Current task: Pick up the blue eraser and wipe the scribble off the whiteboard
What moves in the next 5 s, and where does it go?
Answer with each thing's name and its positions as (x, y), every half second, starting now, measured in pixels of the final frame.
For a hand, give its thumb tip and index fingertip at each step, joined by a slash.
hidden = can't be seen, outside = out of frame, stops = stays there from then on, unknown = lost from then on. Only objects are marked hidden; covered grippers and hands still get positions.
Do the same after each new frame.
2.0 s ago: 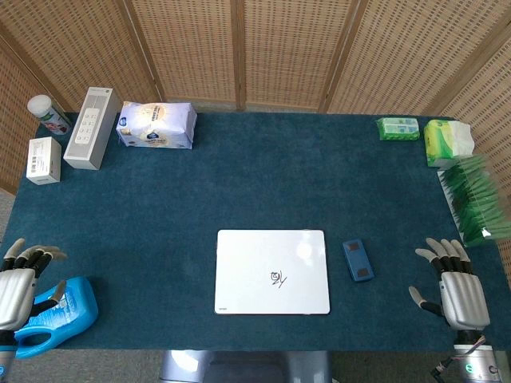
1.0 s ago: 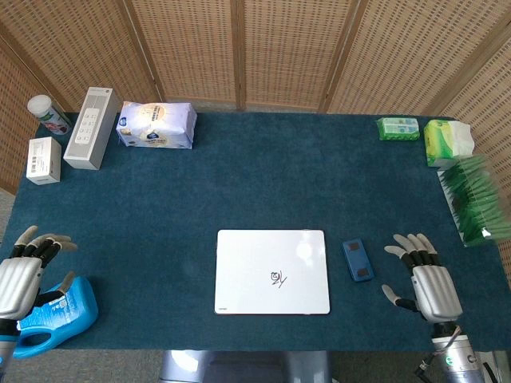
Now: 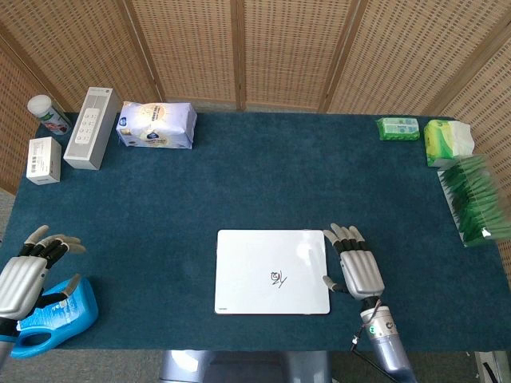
blue eraser: hidden hidden (358, 260) (360, 260) (368, 259) (367, 259) (367, 259) (367, 259) (367, 259) (367, 259) (362, 260)
right hand: (324, 278)/(323, 231) (329, 274)/(329, 229) (339, 274)/(337, 229) (351, 273)/(348, 228) (369, 273)/(368, 228) (365, 277)/(363, 237) (357, 272)/(356, 241) (362, 271)/(361, 240) (366, 272)/(367, 243) (366, 273)/(368, 246) (362, 273)/(362, 247)

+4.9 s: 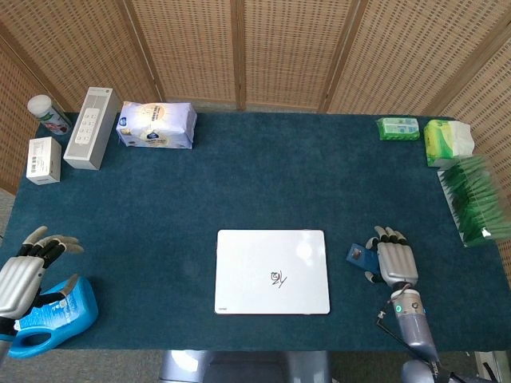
blue eraser: (367, 260) (340, 262) (309, 267) (279, 275) (264, 279) (262, 281) (271, 279) (285, 273) (281, 272) (275, 273) (291, 270)
left hand: (77, 275)/(83, 251) (73, 274)/(80, 249) (69, 274)/(76, 248) (67, 274)/(73, 248) (64, 275)/(70, 249) (61, 276)/(67, 250) (63, 276)/(70, 249) (68, 275)/(74, 248) (66, 275)/(72, 250) (62, 276)/(68, 250) (67, 275)/(73, 248)
right hand: (366, 273)/(367, 247) (342, 275)/(339, 248) (313, 280)/(306, 253) (286, 286)/(273, 262) (272, 290)/(256, 267) (269, 291)/(254, 269) (278, 290)/(264, 267) (292, 283)/(279, 262) (288, 283)/(275, 261) (282, 283)/(270, 262) (298, 280)/(287, 259)

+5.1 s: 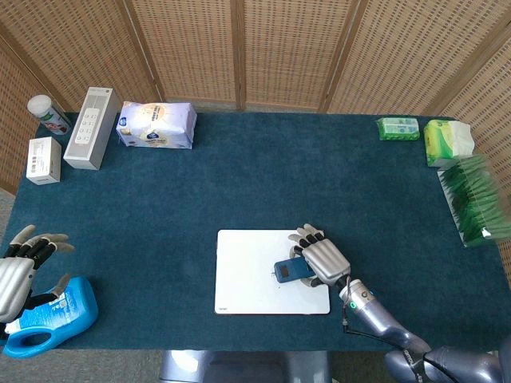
blue eraser: (295, 269) (273, 274) (275, 274) (288, 279) (277, 273) (279, 270) (294, 271) (297, 278) (289, 280) (291, 282) (285, 280)
right hand: (302, 279)/(291, 258) (280, 284)/(267, 263) (281, 285)/(269, 263) (295, 290)/(283, 268) (284, 283)/(271, 262) (286, 279)/(273, 258) (301, 281)/(290, 260) (304, 288)/(293, 267) (296, 290)/(284, 268) (298, 292)/(286, 270) (291, 290)/(280, 268)

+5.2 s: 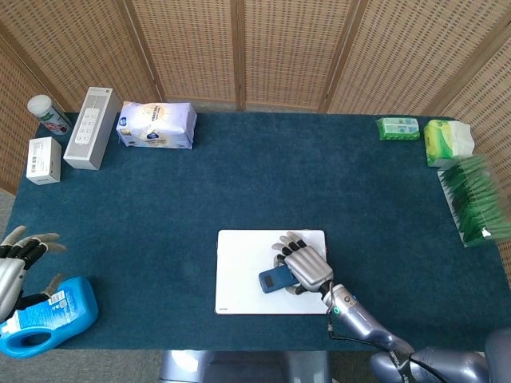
blue eraser: (280, 278) (290, 278) (288, 270) (281, 274) (280, 286) (280, 284) (276, 273) (281, 280) (284, 290) (281, 283) (278, 265)
right hand: (287, 288)/(275, 266) (297, 289)/(286, 267) (294, 281)/(284, 259) (287, 284)/(276, 263) (287, 296)/(276, 274) (287, 294)/(276, 273) (283, 282)/(271, 261) (287, 289)/(276, 268) (291, 300)/(280, 278) (288, 292)/(277, 271) (285, 275)/(274, 253)

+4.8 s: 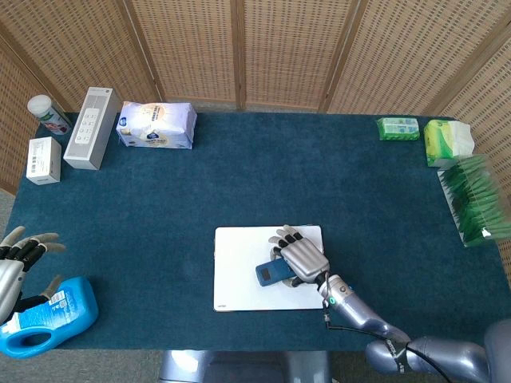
blue eraser: (277, 271) (280, 255) (282, 265) (282, 271) (281, 272) (281, 273) (277, 268) (278, 273) (285, 281) (283, 277) (281, 265)
right hand: (283, 281)/(272, 259) (286, 266)/(276, 243) (288, 275)/(278, 254) (288, 283)/(277, 258) (289, 284)/(276, 258) (290, 283)/(279, 262) (285, 278)/(274, 257) (286, 283)/(275, 261) (294, 291)/(283, 269) (290, 287)/(280, 265) (288, 275)/(278, 253)

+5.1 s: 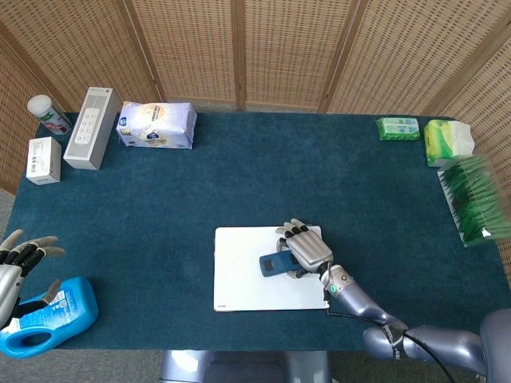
blue eraser: (281, 263) (283, 283) (274, 286) (274, 267) (296, 240) (323, 239) (331, 232) (343, 228) stops
left hand: (59, 280)/(65, 252) (63, 278)/(69, 251) (57, 280)/(63, 252) (55, 282)/(60, 253) (66, 283)/(72, 255) (77, 284)/(82, 256) (73, 285)/(79, 258) (76, 286)/(81, 258) (69, 287)/(74, 259) (56, 289)/(58, 263) (50, 291)/(51, 265)
right hand: (287, 273)/(278, 251) (292, 293)/(281, 271) (283, 295)/(271, 273) (282, 277)/(272, 255) (301, 252)/(295, 228) (327, 252)/(323, 227) (334, 245)/(331, 221) (349, 241)/(346, 210) (361, 243)/(360, 199) (388, 256)/(392, 219) (410, 274)/(416, 241)

